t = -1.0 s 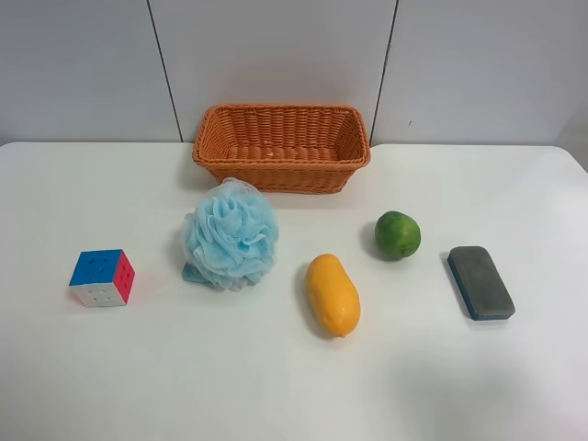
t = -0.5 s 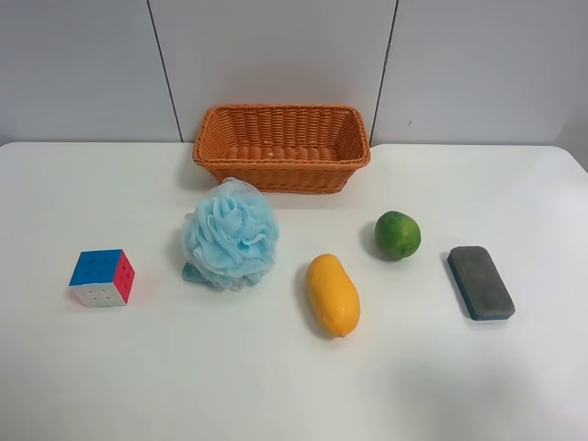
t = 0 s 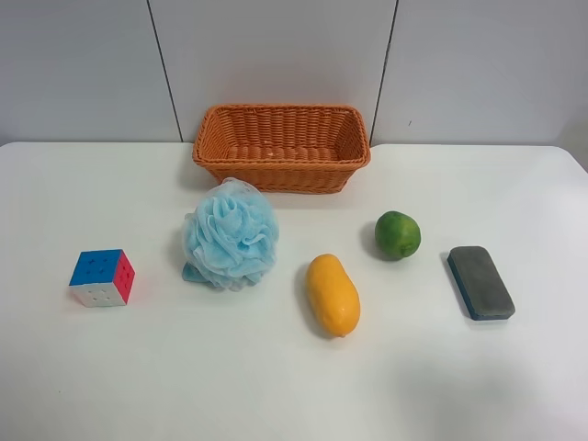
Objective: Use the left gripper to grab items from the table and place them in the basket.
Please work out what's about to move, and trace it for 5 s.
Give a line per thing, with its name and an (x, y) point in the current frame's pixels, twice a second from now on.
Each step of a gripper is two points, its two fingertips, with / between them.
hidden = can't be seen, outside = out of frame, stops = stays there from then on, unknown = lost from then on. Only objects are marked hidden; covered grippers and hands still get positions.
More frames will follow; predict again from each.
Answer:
blue bath pouf: (231, 235) (231, 235) (231, 235) (231, 235) (231, 235) (231, 235) (230, 236) (230, 235) (225, 220) (214, 185) (214, 115)
black left gripper: outside outside outside outside (136, 196)/(218, 197) (173, 226)/(247, 226) (187, 245)/(259, 245) (204, 243)/(245, 244) (196, 227)/(238, 230) (180, 194)/(228, 197) (174, 117)/(227, 122)

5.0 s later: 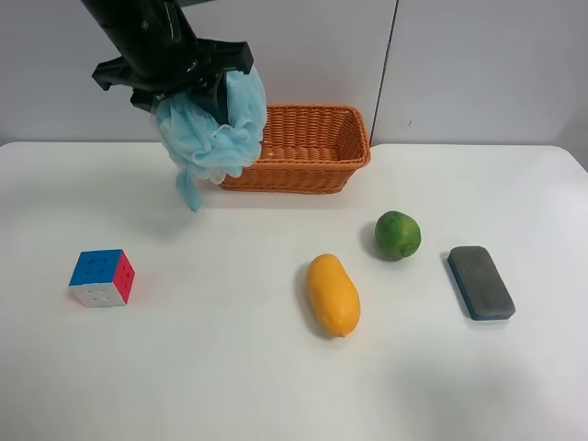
blue bath pouf: (210, 118) (254, 84) (283, 83) (290, 114) (290, 134) (288, 137) (285, 136) stops
black left gripper: (170, 119)/(224, 125) (222, 88)/(266, 94) (258, 90)/(293, 95) (268, 124)/(298, 129) (261, 146)/(307, 150) (224, 147)/(287, 153) (171, 144)/(243, 154) (118, 141)/(199, 155) (0, 193)/(104, 205) outside outside

